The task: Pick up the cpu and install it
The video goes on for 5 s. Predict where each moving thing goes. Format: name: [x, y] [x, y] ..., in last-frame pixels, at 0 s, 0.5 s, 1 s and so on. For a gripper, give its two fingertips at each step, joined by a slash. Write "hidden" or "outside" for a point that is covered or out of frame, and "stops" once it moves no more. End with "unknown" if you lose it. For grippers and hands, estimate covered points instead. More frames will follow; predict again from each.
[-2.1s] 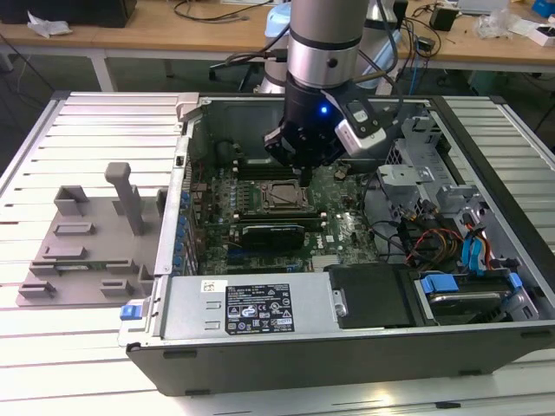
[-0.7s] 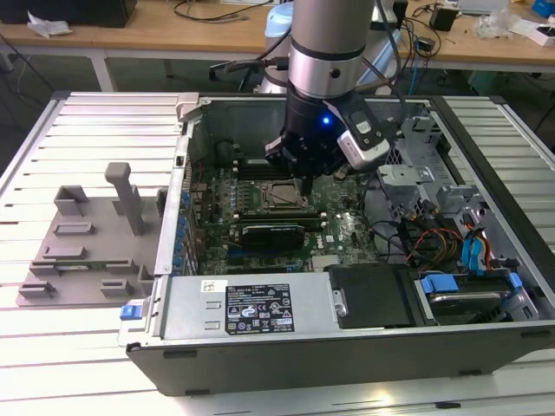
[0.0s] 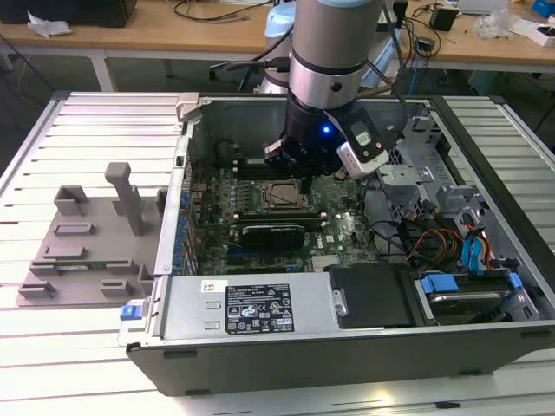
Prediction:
gripper: [303, 192]/[303, 192] [302, 196]/[301, 196] [301, 199]/[301, 199] [301, 201]/[300, 201] [300, 202]/[300, 202] [299, 208]/[299, 208] [299, 209]/[299, 209] stops

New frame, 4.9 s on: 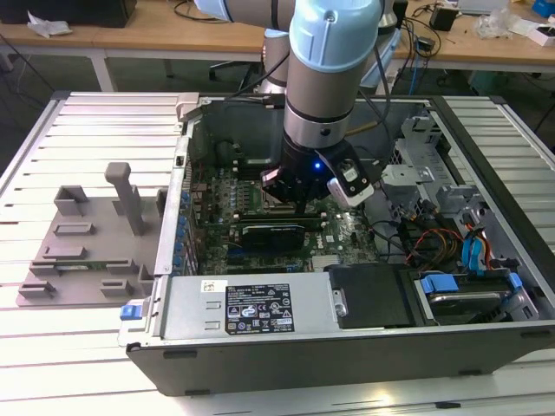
gripper: [299, 212]/[298, 212] [299, 213]/[298, 213] [298, 214]/[298, 214] [298, 215]/[297, 215] [292, 209]/[292, 209] [282, 211]/[281, 211] [275, 212]/[275, 212] [270, 213]/[269, 213] [263, 213]/[263, 213] [260, 212]/[259, 212] [259, 211]/[258, 211]

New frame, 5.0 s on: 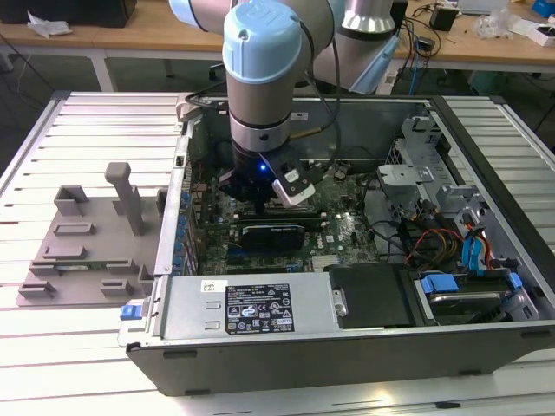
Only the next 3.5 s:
gripper: [259, 211]/[258, 211] [259, 210]/[258, 210] [262, 207]/[261, 207] [268, 207]/[267, 207] [278, 204]/[277, 204] [286, 200]/[286, 200] [287, 193]/[287, 193] [288, 188]/[287, 188]

